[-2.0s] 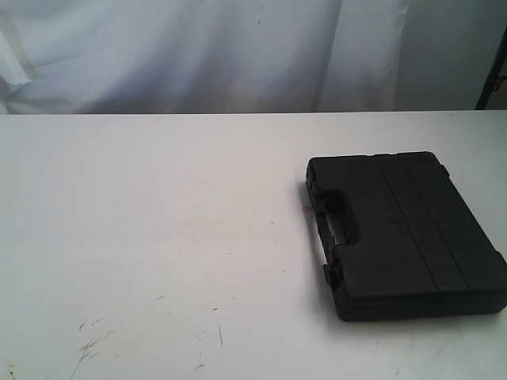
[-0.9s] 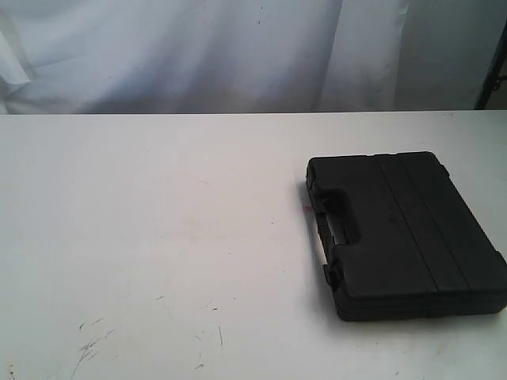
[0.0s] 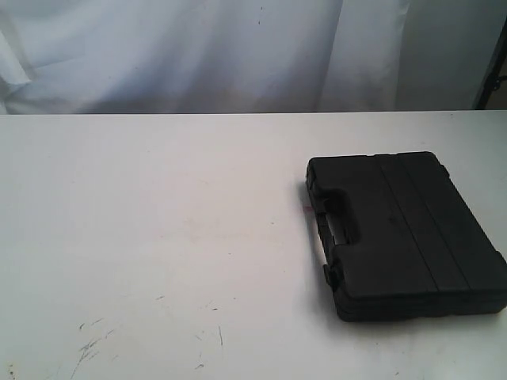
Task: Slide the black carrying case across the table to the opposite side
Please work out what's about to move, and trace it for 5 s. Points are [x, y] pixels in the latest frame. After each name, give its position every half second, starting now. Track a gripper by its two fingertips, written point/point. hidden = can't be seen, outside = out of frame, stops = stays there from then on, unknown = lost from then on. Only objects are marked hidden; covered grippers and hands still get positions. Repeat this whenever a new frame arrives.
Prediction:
black carrying case: [404, 236] [404, 236] [404, 236] [404, 236] [404, 236] [404, 236] [404, 236] [389, 236] [347, 233] [299, 229] [273, 226]
robot's right gripper: outside outside [478, 171]/[478, 171] [361, 181]/[361, 181] [320, 195]/[321, 195] [310, 221]/[337, 219] [312, 233]/[334, 231] [304, 234]/[315, 234] [251, 219]/[262, 220] [221, 218]/[232, 219] [197, 214]/[207, 216]

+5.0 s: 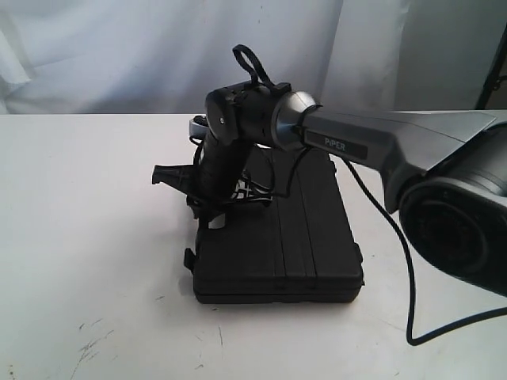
black carrying case: [273, 226] [252, 222] [250, 223] [247, 224] stops
robot's right gripper: [197, 214]/[207, 216] [177, 203]/[188, 206] [172, 210]/[182, 214] [172, 212]/[182, 215] [160, 198]/[187, 209] [173, 169]/[192, 174] [217, 118]/[217, 118] [267, 98]/[267, 98] [310, 54]/[310, 54] [401, 41]/[401, 41] outside

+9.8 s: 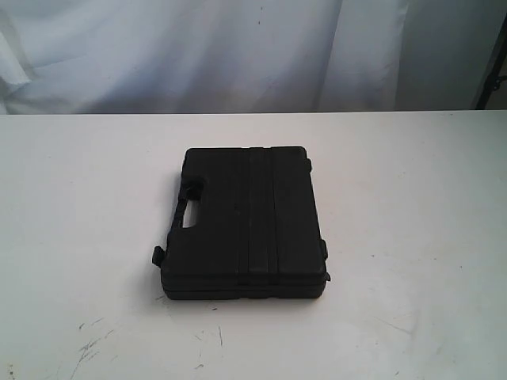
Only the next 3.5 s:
robot's left gripper: outside outside [10, 164]/[10, 164] [112, 145]/[112, 145] [152, 167]/[175, 167] [156, 196]/[184, 196] [164, 213]/[191, 212] [177, 217]/[186, 216]

